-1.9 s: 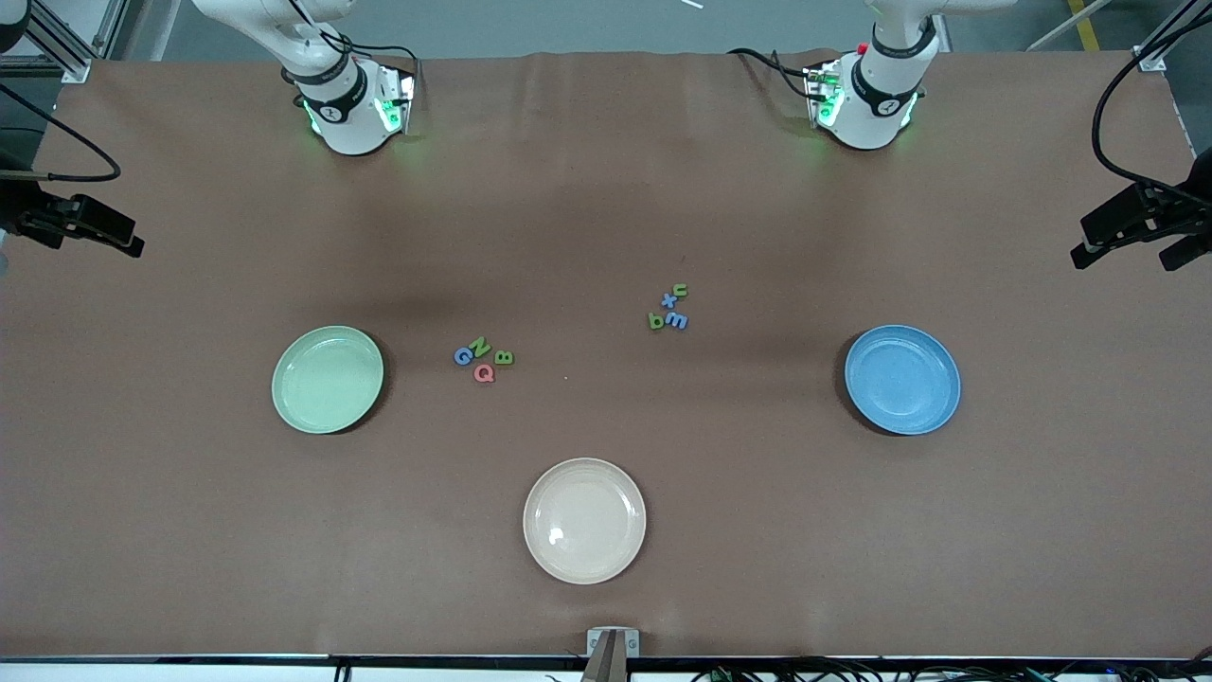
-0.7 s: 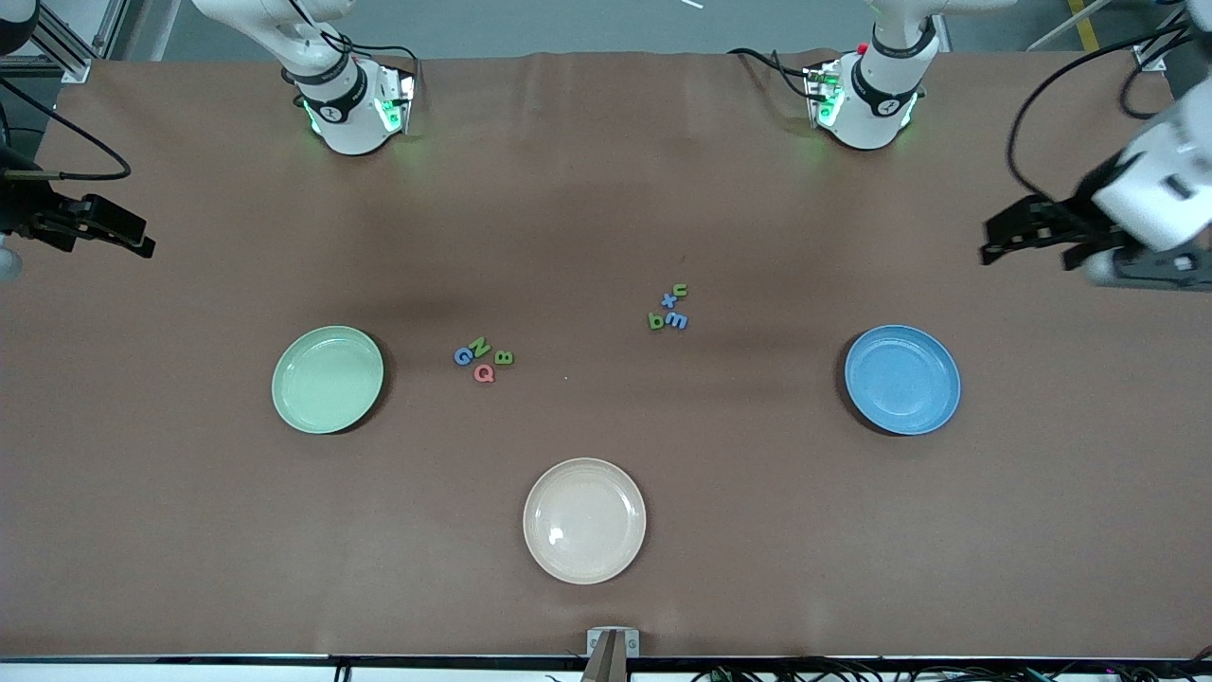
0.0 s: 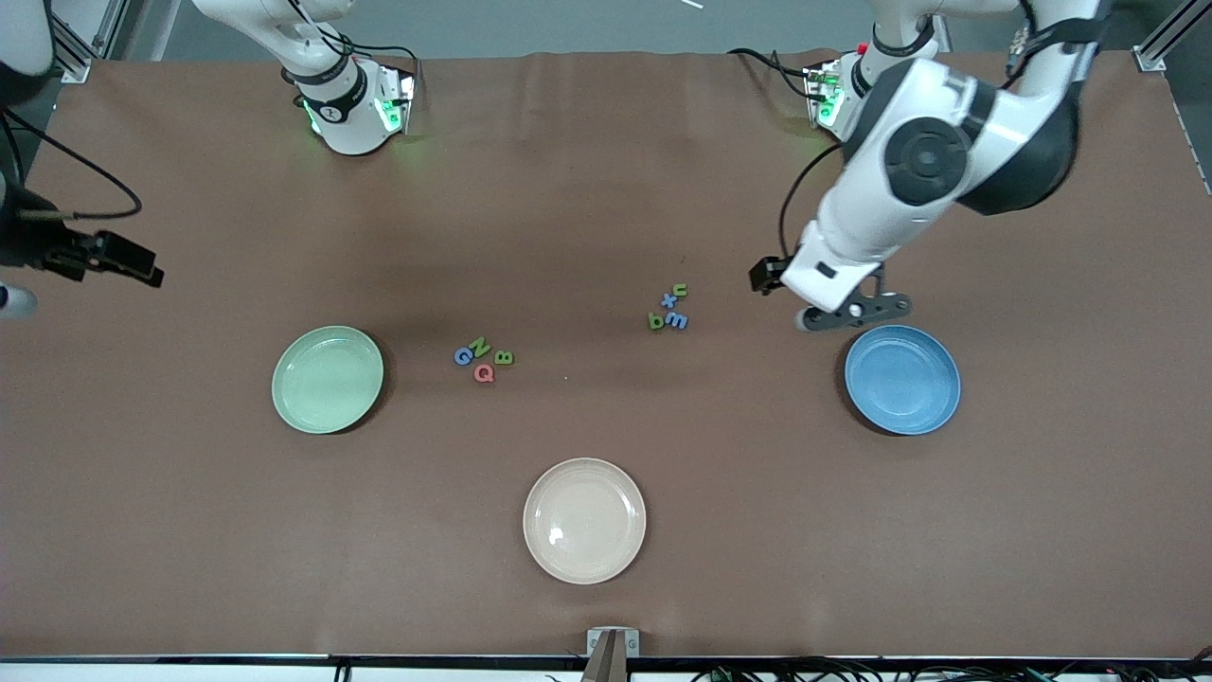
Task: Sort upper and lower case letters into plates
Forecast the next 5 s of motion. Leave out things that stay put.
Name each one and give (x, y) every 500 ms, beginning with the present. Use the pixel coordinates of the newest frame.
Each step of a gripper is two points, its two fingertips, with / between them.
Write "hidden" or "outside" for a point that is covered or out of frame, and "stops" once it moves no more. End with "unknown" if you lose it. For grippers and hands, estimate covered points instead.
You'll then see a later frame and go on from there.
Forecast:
robot's left gripper: (766, 290)/(826, 280) (687, 310)/(734, 283) (665, 342)/(695, 305) (664, 351)/(687, 318) (664, 347)/(684, 317) (665, 344)/(686, 314) (665, 342)/(684, 315) (663, 336)/(677, 316) (666, 332)/(673, 321) (689, 346)/(698, 335) (773, 360)/(786, 351)
robot's right gripper: (88, 275)/(159, 280) (158, 336)/(221, 344) (330, 370)/(383, 383) (415, 374)/(462, 388) (442, 384)/(482, 397) (456, 378)/(494, 390) (463, 374)/(500, 386) (466, 374)/(502, 386) (468, 374)/(500, 385) (474, 371)/(505, 382) (478, 370)/(506, 380)

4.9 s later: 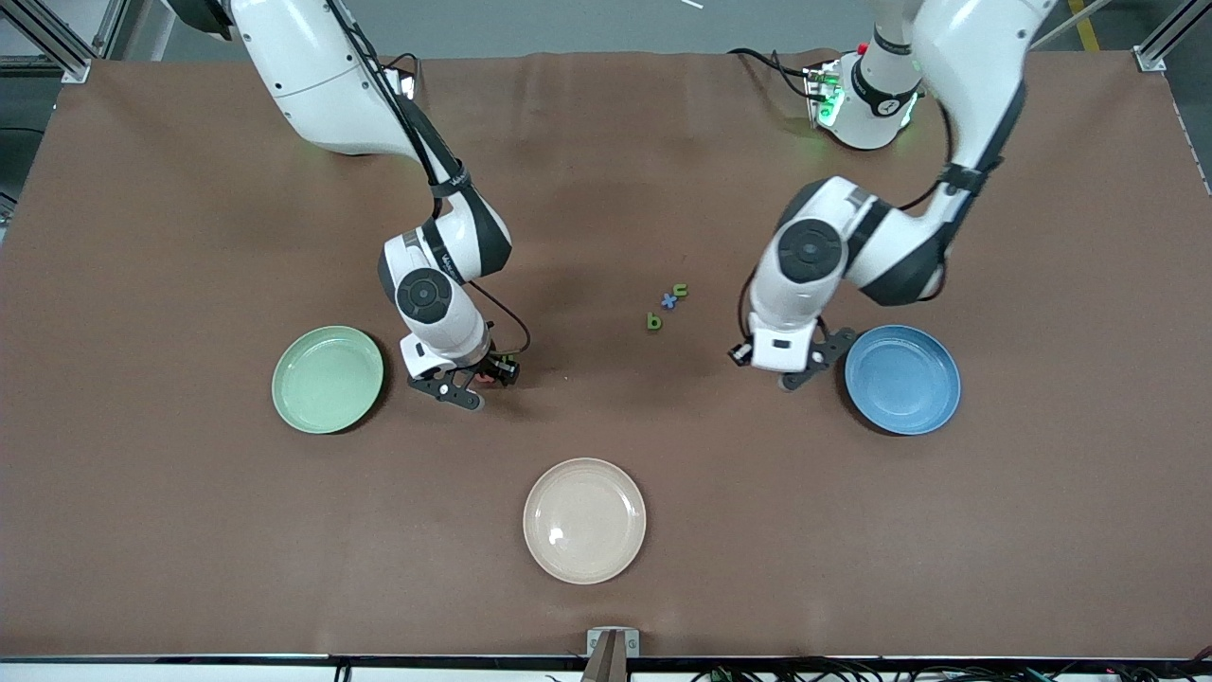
robot's left gripper: (751, 357)/(763, 348) (845, 356)/(858, 348) (896, 354)/(910, 348) (910, 367)/(923, 362) (912, 370)/(925, 365) (913, 369)/(926, 364) (880, 377)/(922, 365) (787, 362)/(836, 355) (679, 331)/(729, 328) (636, 326)/(684, 321) (638, 326)/(678, 322)
robot's right gripper: (478, 369)/(507, 380) (480, 372)/(501, 379) (478, 377)/(479, 378) (450, 382)/(458, 385) (440, 387)/(482, 400) (444, 391)/(485, 403) (453, 393)/(483, 402) (460, 396)/(477, 401) (391, 392)/(411, 395) (333, 377)/(352, 378) (329, 364)/(347, 365)

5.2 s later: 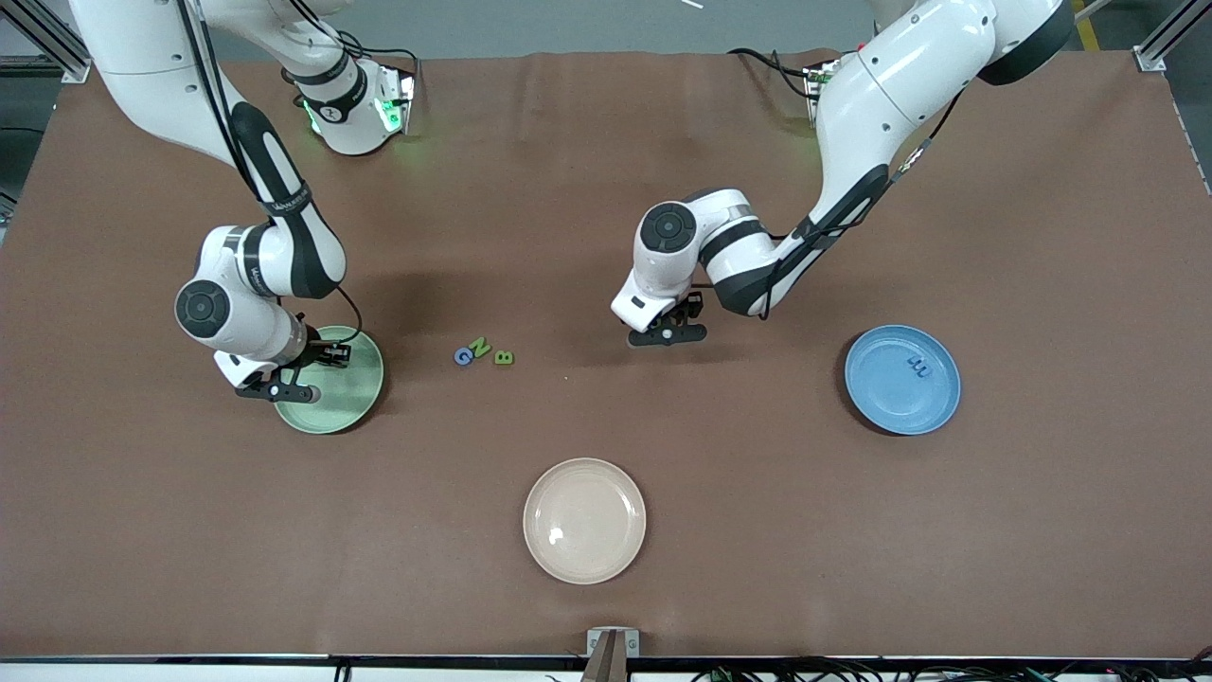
robot's left gripper: (638, 325)/(675, 322) (639, 324)/(668, 322) (641, 325)/(666, 323) (641, 323)/(662, 322) (641, 323)/(661, 321) (643, 323)/(657, 322) (662, 336)/(676, 334) (727, 358)/(743, 357) (801, 361)/(817, 361) (861, 367)/(876, 367) (889, 365)/(905, 367)
robot's right gripper: (327, 360)/(344, 361) (323, 360)/(348, 361) (328, 363)/(376, 372) (394, 356)/(436, 376) (422, 348)/(460, 373) (438, 348)/(471, 371) (449, 349)/(475, 369) (454, 353)/(471, 366) (453, 352)/(465, 362) (387, 365)/(402, 373) (321, 375)/(337, 381)

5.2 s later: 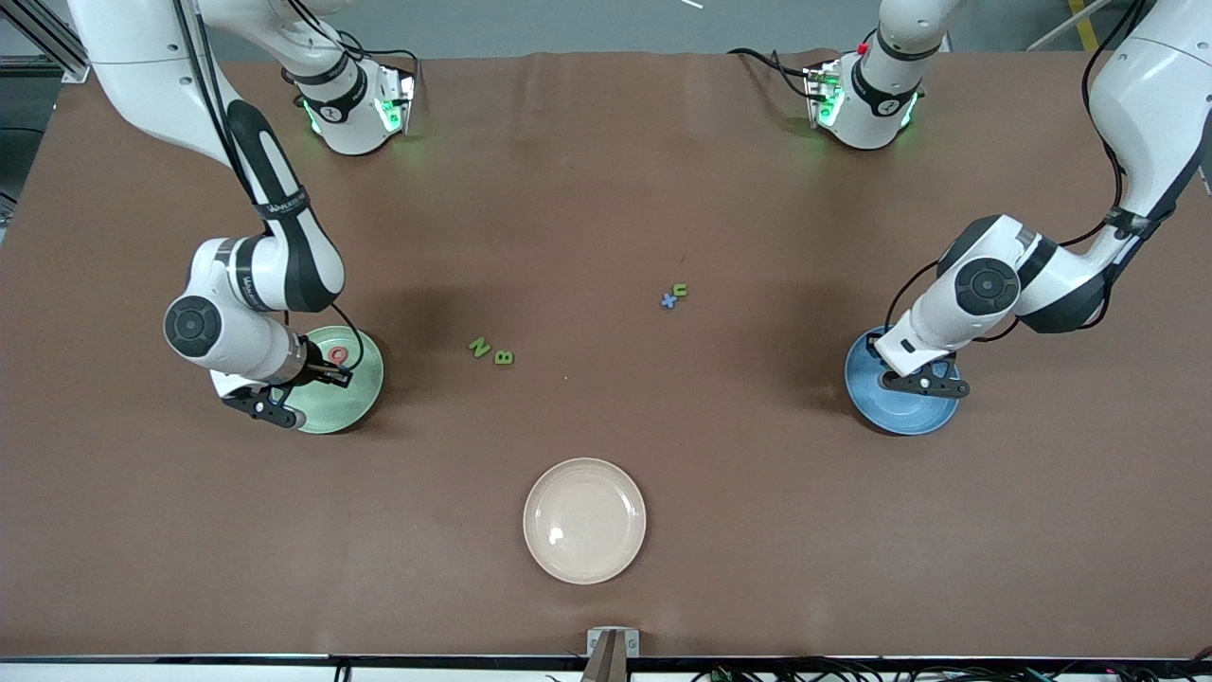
robot's left gripper: (885, 360)/(900, 362) (885, 355)/(899, 357) (882, 355)/(901, 357) (850, 358)/(901, 364) (754, 334)/(806, 333) (677, 294)/(726, 289) (658, 288)/(704, 284) (664, 293)/(703, 292) (667, 294)/(699, 294) stops
robot's right gripper: (332, 374)/(348, 380) (340, 374)/(356, 380) (351, 372)/(370, 379) (336, 361)/(381, 380) (429, 347)/(472, 370) (435, 342)/(470, 371) (460, 330)/(490, 358) (462, 335)/(488, 360) (473, 339)/(486, 352) (459, 341)/(471, 352) (330, 361)/(346, 369)

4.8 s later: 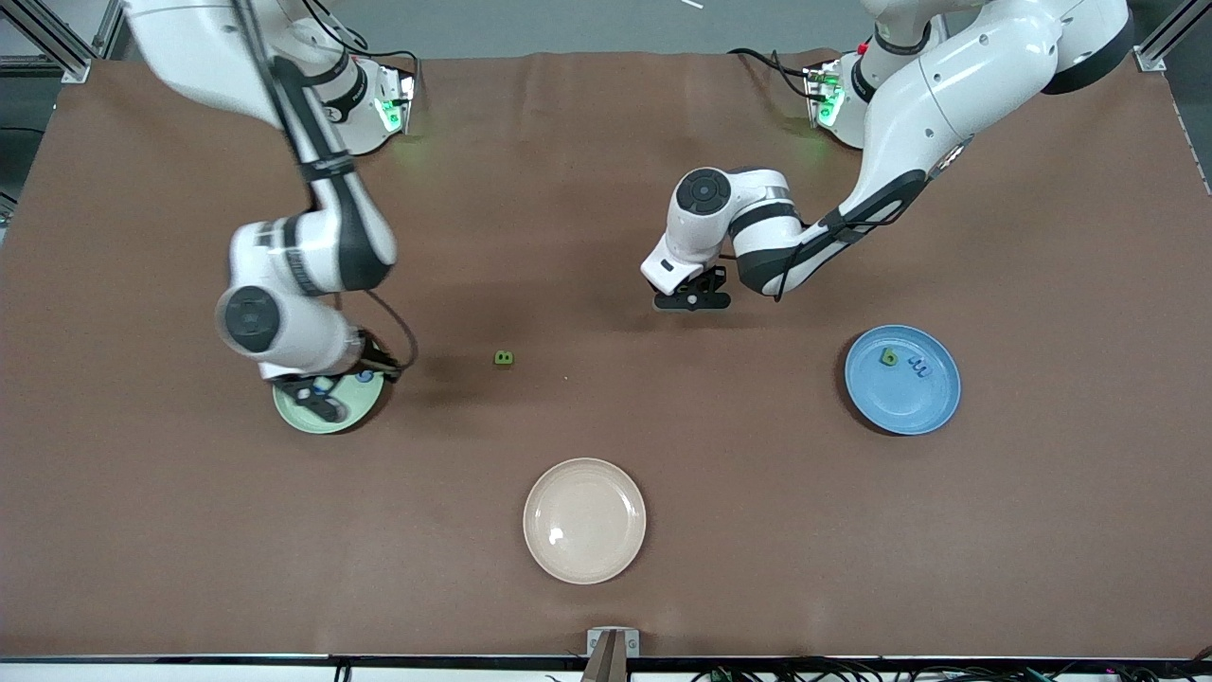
robot's left gripper: (673, 295)/(691, 295) (674, 295)/(690, 295) (692, 310)/(706, 309) (767, 341)/(782, 340) (864, 360)/(879, 361) (920, 376)/(935, 377) (904, 387)/(919, 389) (898, 393)/(913, 395) (892, 396)/(923, 400) (844, 371)/(898, 376) (722, 329)/(775, 329)
robot's right gripper: (382, 356)/(397, 365) (296, 365)/(312, 371) (292, 371)/(307, 376) (300, 372)/(315, 377) (294, 370)/(322, 379) (335, 359)/(378, 382) (455, 350)/(495, 375) (472, 353)/(507, 381) (482, 347)/(510, 381) (497, 341)/(517, 374) (502, 351)/(513, 369)

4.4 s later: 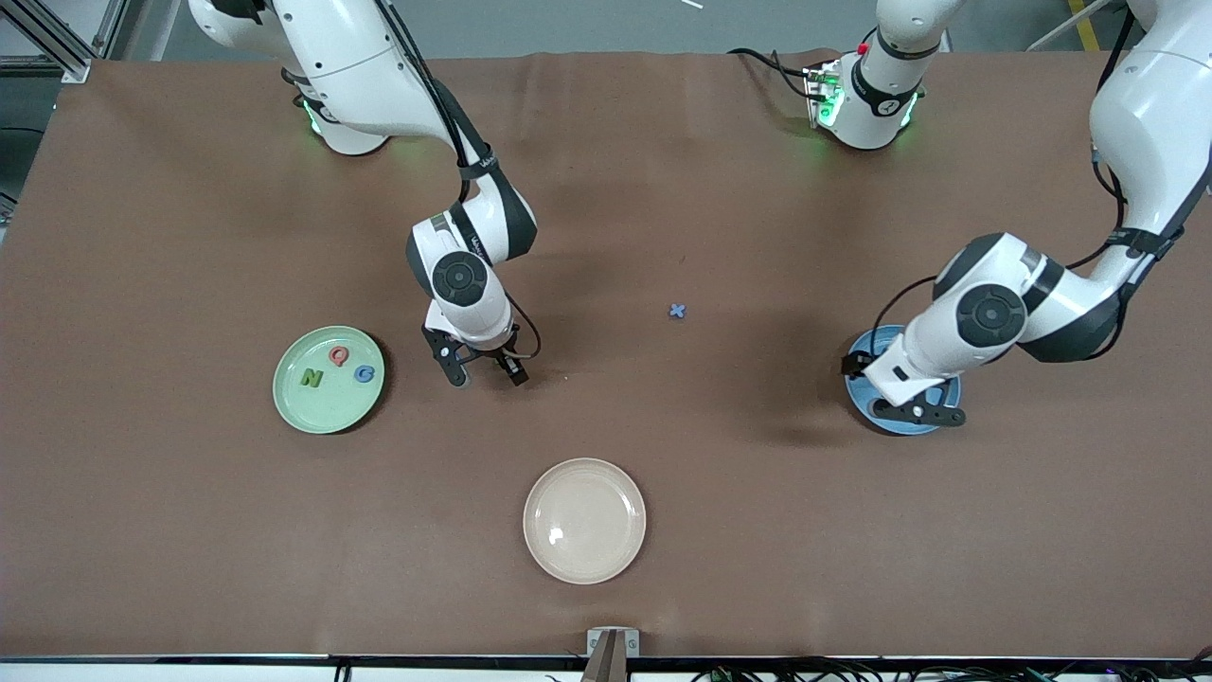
robot's left gripper: (853, 375)/(907, 381) (737, 336)/(790, 336) (659, 312)/(709, 313) (647, 307)/(695, 309) (658, 313)/(697, 315) (661, 312)/(688, 314) (664, 312)/(683, 313) (666, 312)/(679, 313) (703, 332)/(718, 333) (796, 361)/(811, 361) (863, 371)/(878, 372)
robot's right gripper: (497, 339)/(518, 375) (501, 349)/(514, 370) (502, 351)/(510, 365) (425, 362)/(438, 375) (322, 374)/(337, 384) (320, 381)/(335, 389) (326, 385)/(340, 394) (327, 385)/(341, 394) (314, 381)/(350, 400) (259, 379)/(307, 388) (174, 374)/(232, 378)

